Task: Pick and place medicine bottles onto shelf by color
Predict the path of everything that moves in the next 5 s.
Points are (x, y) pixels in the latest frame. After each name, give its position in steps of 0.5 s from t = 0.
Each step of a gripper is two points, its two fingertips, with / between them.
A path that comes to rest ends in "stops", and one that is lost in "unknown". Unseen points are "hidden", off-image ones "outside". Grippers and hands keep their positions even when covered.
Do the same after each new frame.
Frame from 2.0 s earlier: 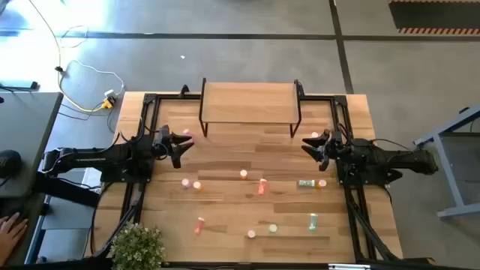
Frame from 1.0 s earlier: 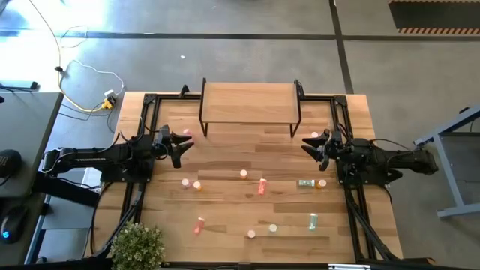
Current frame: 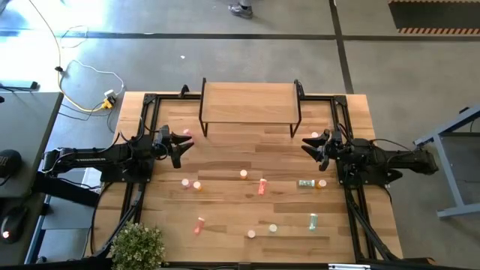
robot's left gripper: (192, 139)/(194, 144) (192, 139)/(194, 144) (192, 139)/(195, 144) (192, 134)/(193, 141) (193, 143)/(194, 151) (195, 168)/(195, 176) (197, 178)/(197, 187) (197, 180)/(198, 189) (197, 180)/(198, 189) (198, 182)/(198, 187) (202, 182)/(203, 187)

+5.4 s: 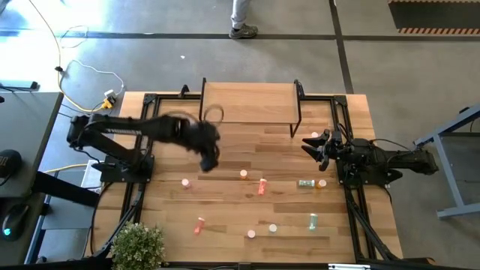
robot's left gripper: (217, 146)/(219, 151) (211, 93)/(214, 97) (209, 78)/(213, 82) (213, 86)/(217, 88) (213, 88)/(217, 90) (213, 88)/(218, 91) (212, 88)/(218, 90) (213, 84)/(219, 87) (222, 66)/(228, 70) (228, 85)/(233, 91) (236, 118)/(240, 123)
robot's right gripper: (301, 146)/(302, 140) (301, 146)/(302, 140) (301, 146)/(302, 140) (301, 146)/(302, 140) (301, 145)/(302, 140) (301, 145)/(302, 140) (301, 145)/(302, 140) (302, 144)/(303, 139) (313, 135)/(312, 130) (321, 139)/(323, 134) (317, 139)/(321, 135)

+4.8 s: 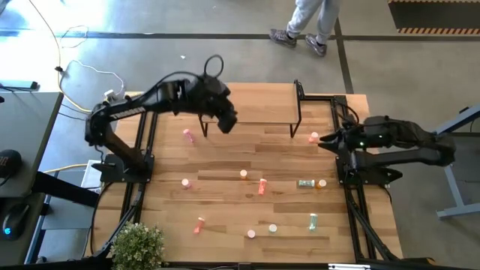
robot's left gripper: (233, 109)/(237, 114) (238, 130)/(241, 135) (235, 128)/(237, 135) (217, 124)/(218, 132) (214, 125)/(214, 133) (213, 127)/(212, 135) (213, 127)/(212, 135) (213, 126)/(213, 135) (213, 126)/(213, 135) (213, 126)/(213, 135) (213, 123)/(213, 131)
robot's right gripper: (317, 144)/(318, 140) (323, 128)/(328, 126) (330, 124)/(337, 125) (325, 124)/(333, 126) (320, 125)/(327, 129) (315, 124)/(321, 128) (314, 130)/(322, 134) (309, 130)/(318, 134) (309, 135)/(317, 139) stops

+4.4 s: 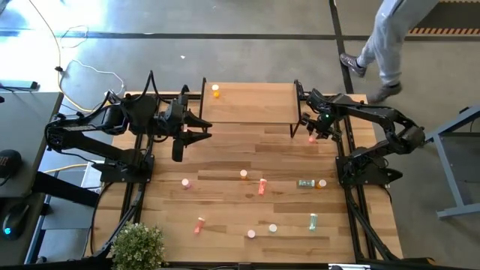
red bottle with white cap: (313, 137) (312, 135) (311, 132) (308, 110) (304, 91) (299, 78) (295, 70) hidden hidden hidden hidden
robot's left gripper: (213, 126)/(213, 135) (213, 124)/(213, 132) (213, 122)/(213, 130) (213, 121)/(213, 129) (208, 99)/(211, 106) (202, 91)/(206, 97) stops
robot's right gripper: (310, 136)/(315, 139) (309, 137)/(313, 139) (310, 134)/(314, 137) (310, 112)/(313, 115) (310, 74)/(311, 75) (303, 61)/(307, 61) (293, 78)/(297, 76) (286, 90)/(290, 87) (284, 93)/(288, 90) stops

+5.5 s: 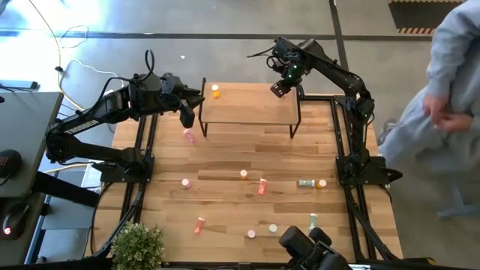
robot's left gripper: (201, 92)/(205, 98) (200, 94)/(204, 100) (198, 112)/(202, 120) (189, 148)/(190, 157) (183, 170)/(184, 179) (183, 175)/(184, 184) (184, 178)/(186, 187) (186, 180)/(187, 187) (186, 181)/(187, 186) (199, 173)/(200, 178) (216, 124)/(218, 129)
robot's right gripper: (282, 93)/(286, 90) (281, 82)/(286, 79) stops

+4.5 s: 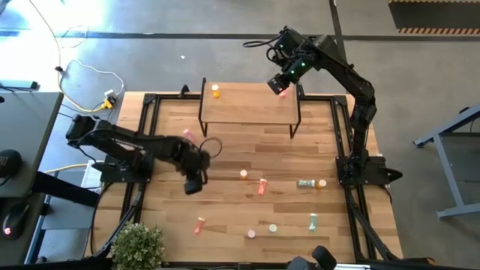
robot's left gripper: (199, 173)/(200, 178) (216, 124)/(218, 129) (219, 84)/(221, 89) (229, 87)/(232, 91) (233, 92)/(236, 96) (233, 92)/(236, 96) (230, 89)/(233, 93) (228, 92)/(232, 95) (229, 98)/(232, 102) (226, 105)/(229, 109) (227, 106)/(230, 109)

